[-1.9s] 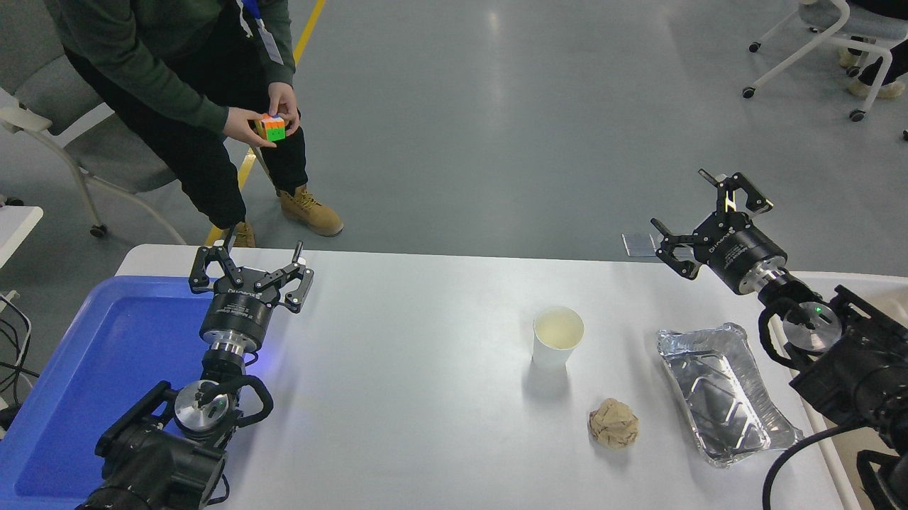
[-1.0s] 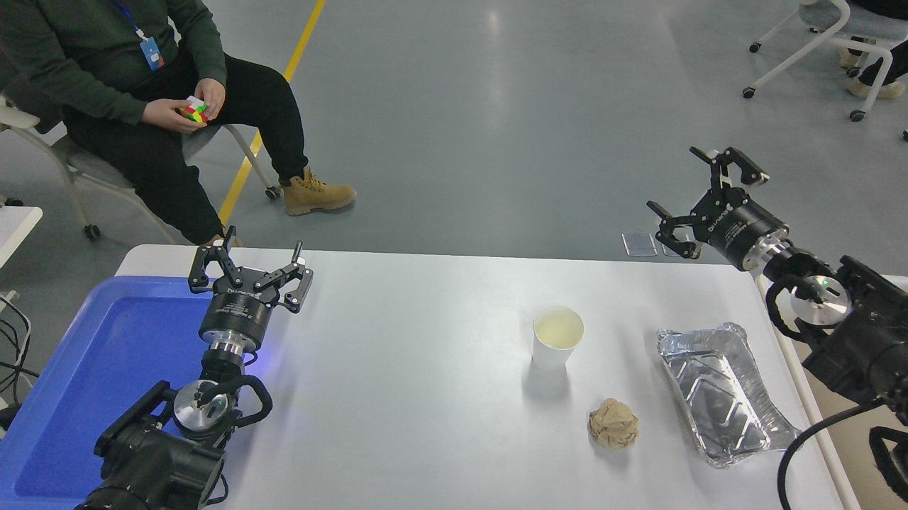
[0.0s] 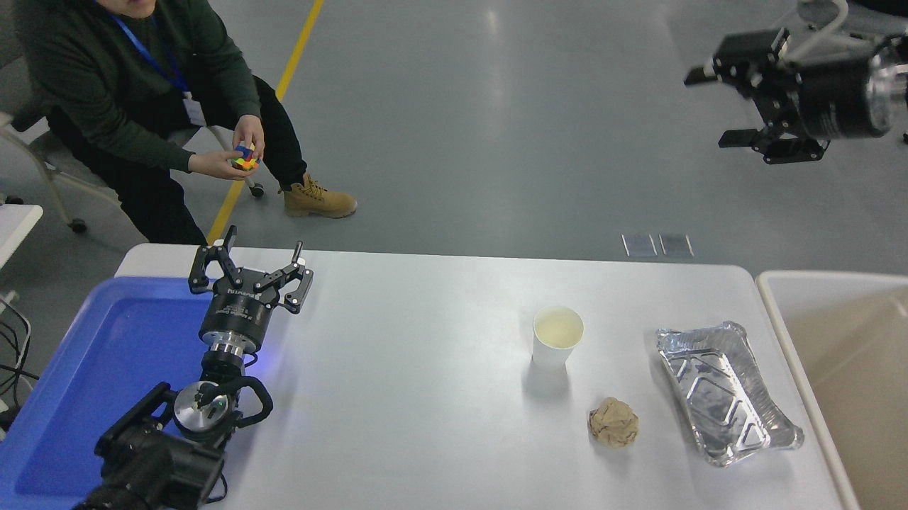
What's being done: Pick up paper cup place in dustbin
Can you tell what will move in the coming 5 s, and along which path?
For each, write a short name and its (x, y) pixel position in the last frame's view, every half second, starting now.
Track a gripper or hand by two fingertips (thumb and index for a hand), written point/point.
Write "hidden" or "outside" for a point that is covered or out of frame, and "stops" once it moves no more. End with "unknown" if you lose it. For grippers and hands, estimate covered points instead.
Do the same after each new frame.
multicoloured puzzle cube: (244, 157) (237, 157) (201, 166) (204, 182) (199, 182) (186, 153) (186, 145) (195, 156) stops
human hand on the left: (236, 156)/(247, 173) (226, 149)/(236, 171) (192, 158)/(204, 178) (194, 177)/(204, 196) (189, 176)/(197, 196) (174, 145)/(183, 166) (174, 137)/(184, 157) (182, 146)/(194, 172) (185, 141)/(200, 168) stops
human hand on the right: (240, 143)/(254, 160) (243, 143)/(253, 160) (198, 151)/(208, 166) (206, 169)/(212, 186) (205, 169)/(211, 188) (193, 138)/(200, 159) (193, 130)/(200, 150) (202, 140)/(207, 161) stops
robot's right gripper: (678, 85)/(717, 135) (596, 187)/(666, 189) (572, 276)/(648, 265) (604, 278)/(685, 274) (583, 274)/(660, 266) (559, 268)/(622, 264) (570, 293)/(625, 289) (565, 315)/(619, 312) (569, 328)/(618, 327) (591, 335)/(591, 335) (589, 321)/(589, 321)

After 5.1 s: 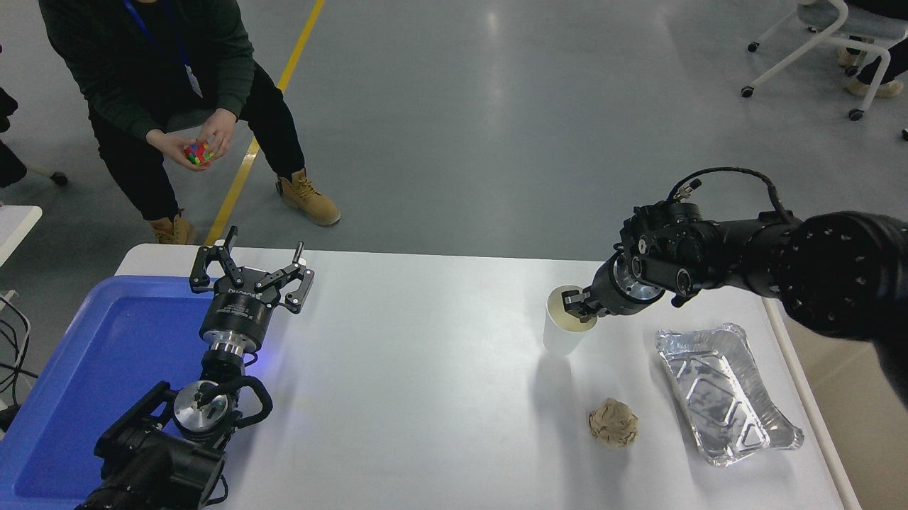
white paper cup: (569, 320) (573, 268) (622, 187) (777, 89) hidden hidden hidden (899, 397) hidden hidden hidden
multicoloured puzzle cube: (199, 153) (200, 149) (203, 150) (202, 140) (206, 149) (200, 156) (200, 146) (195, 149) (190, 132) (202, 145) (202, 147)
human hand on the left: (190, 143)/(199, 167) (187, 140)/(197, 163) (190, 142)/(199, 165) (191, 133)/(200, 156) (190, 144)/(200, 163) (193, 144)/(197, 169) (187, 138)/(197, 160) (185, 146)/(194, 164) (177, 136)/(196, 149) (191, 137)/(203, 162) (193, 134)/(201, 162)
robot's right gripper: (585, 313)/(585, 313) (587, 251)/(587, 251) (639, 161)/(639, 161) (837, 77)/(837, 77) outside outside outside outside outside outside outside

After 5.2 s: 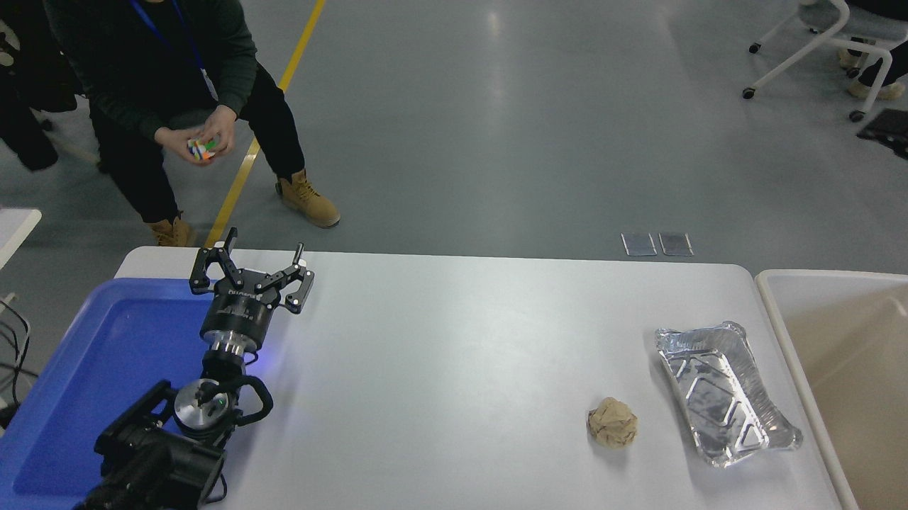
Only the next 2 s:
robot's right gripper: (861, 124)/outside (740, 107)/(817, 112) (648, 208)/(727, 197) (644, 277)/(730, 263) (637, 282)/(727, 274)

